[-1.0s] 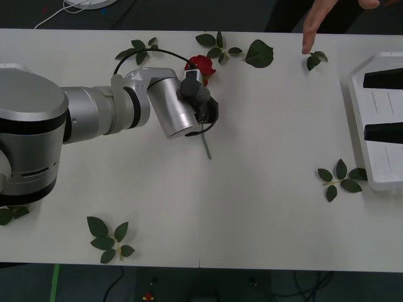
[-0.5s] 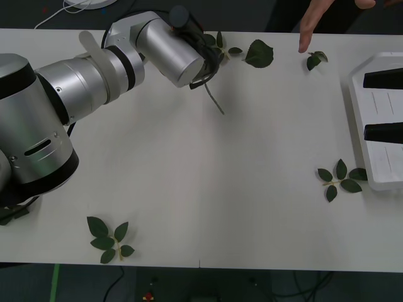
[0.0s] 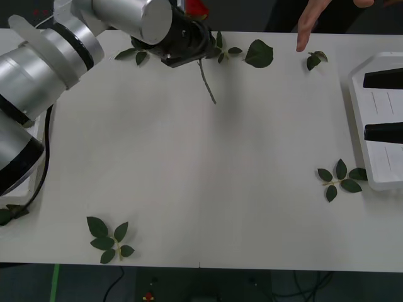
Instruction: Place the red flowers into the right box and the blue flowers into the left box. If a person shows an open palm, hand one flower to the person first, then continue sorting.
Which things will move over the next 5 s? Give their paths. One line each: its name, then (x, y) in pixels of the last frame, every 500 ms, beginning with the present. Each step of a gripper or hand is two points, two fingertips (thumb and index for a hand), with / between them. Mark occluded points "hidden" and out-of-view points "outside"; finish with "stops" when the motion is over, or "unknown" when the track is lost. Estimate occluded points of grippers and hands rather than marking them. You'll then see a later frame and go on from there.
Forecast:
red rose with green stem: (201, 47) (159, 42) (145, 41) (177, 37) (244, 34) (279, 38) (287, 40) (291, 41) (292, 41) (293, 40) (304, 35)
human hand: (366, 4)/(299, 51) (363, 5)/(297, 50) (355, 8)/(292, 50) (338, 10)/(280, 48) (330, 10)/(274, 45) (330, 10)/(274, 45) (331, 11)/(275, 46) (332, 10)/(275, 47) (329, 10)/(273, 47) (323, 10)/(267, 47) (321, 10)/(267, 47)
robot's left gripper: (201, 52)/(201, 52) (134, 35)/(134, 35) (145, 31)/(145, 31) (166, 12)/(166, 12) (248, 4)/(248, 4) (281, 0)/(281, 0) outside (292, 0)/(292, 0) (295, 2)/(295, 2) (300, 2)/(290, 2) (312, 3)/(281, 2)
robot's right gripper: (367, 126)/(365, 81) (369, 134)/(368, 92) (372, 118)/(368, 92) (373, 95)/(362, 90) (348, 77)/(342, 67) (307, 76)/(313, 59) (273, 76)/(280, 60) (267, 71)/(271, 63) (271, 65)/(271, 65) stops

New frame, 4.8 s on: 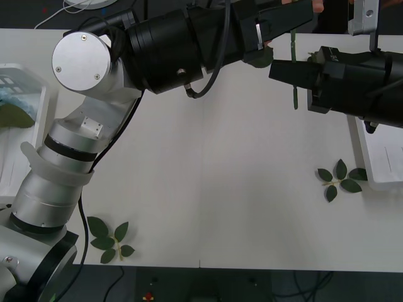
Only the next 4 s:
red rose with green stem: (293, 40) (319, 28) (345, 15) hidden hidden hidden hidden hidden hidden
human hand: (319, 10)/(263, 47) (324, 10)/(272, 47) (328, 10)/(281, 47) (350, 37)/(321, 54) (358, 44)/(336, 53) (327, 17)/(310, 21) outside outside outside
robot's left gripper: (310, 3)/(283, 2) (312, 3)/(281, 2) (313, 4)/(282, 3) (314, 5)/(283, 4) (314, 5)/(283, 4) (314, 5)/(283, 4) (310, 13)/(280, 10) (167, 58)/(164, 36) (78, 95)/(77, 66)
robot's right gripper: (271, 65)/(271, 65) (279, 44)/(279, 44) outside outside outside outside (319, 4)/outside (345, 37)/(363, 13) (355, 93)/(358, 56)

